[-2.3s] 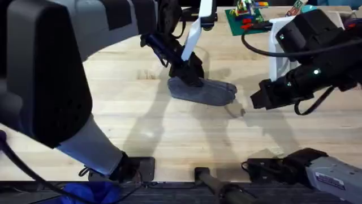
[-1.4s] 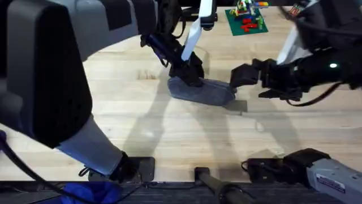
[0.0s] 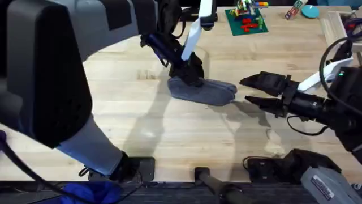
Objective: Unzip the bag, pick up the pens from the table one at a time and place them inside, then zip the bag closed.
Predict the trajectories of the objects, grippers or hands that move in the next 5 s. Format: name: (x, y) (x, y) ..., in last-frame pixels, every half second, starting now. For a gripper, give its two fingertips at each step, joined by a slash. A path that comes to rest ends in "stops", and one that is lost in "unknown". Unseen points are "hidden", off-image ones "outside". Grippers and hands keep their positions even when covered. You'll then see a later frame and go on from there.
robot's right gripper: (243, 82)/(247, 96) (241, 77)/(245, 91) (231, 76)/(236, 90) (226, 74)/(231, 87) (225, 75)/(226, 87) (229, 81)/(227, 86) (233, 89)/(230, 87) (242, 92)/(262, 93) (244, 90)/(268, 96) (223, 95)/(255, 99) (207, 80)/(238, 87)

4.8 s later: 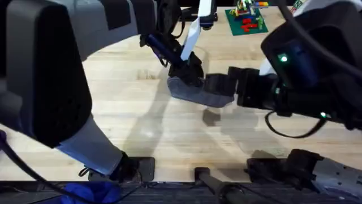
grey zippered pencil pouch: (201, 92) (201, 92) (201, 92) (201, 92) (201, 92) (201, 92) (201, 92) (204, 93) (207, 93) (209, 94) (212, 95)
robot's right gripper: (212, 85)/(243, 91) (208, 82)/(238, 91) (207, 81)/(234, 93) (206, 85)/(232, 96) (211, 87)/(226, 94) (219, 91)/(220, 91) (225, 94)/(225, 94) (238, 96)/(238, 96) (245, 98)/(245, 98) (246, 99)/(246, 99) (250, 104)/(250, 104)

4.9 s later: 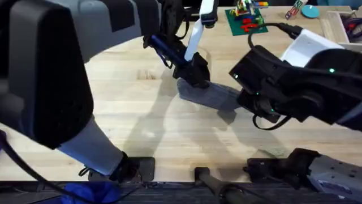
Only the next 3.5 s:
robot's left gripper: (209, 83)/(209, 83) (210, 83)/(210, 83) (210, 83)/(210, 83) (209, 83)/(209, 83) (203, 76)/(202, 85) (203, 65)/(202, 86) (204, 69)/(205, 87) (214, 38)/(223, 56)
robot's right gripper: (249, 103)/(249, 103) (256, 106)/(256, 106) (255, 110)/(255, 110) (254, 111)/(254, 111) (250, 108)/(273, 128) (250, 93)/(277, 109) (253, 87)/(285, 96) (260, 89)/(295, 94)

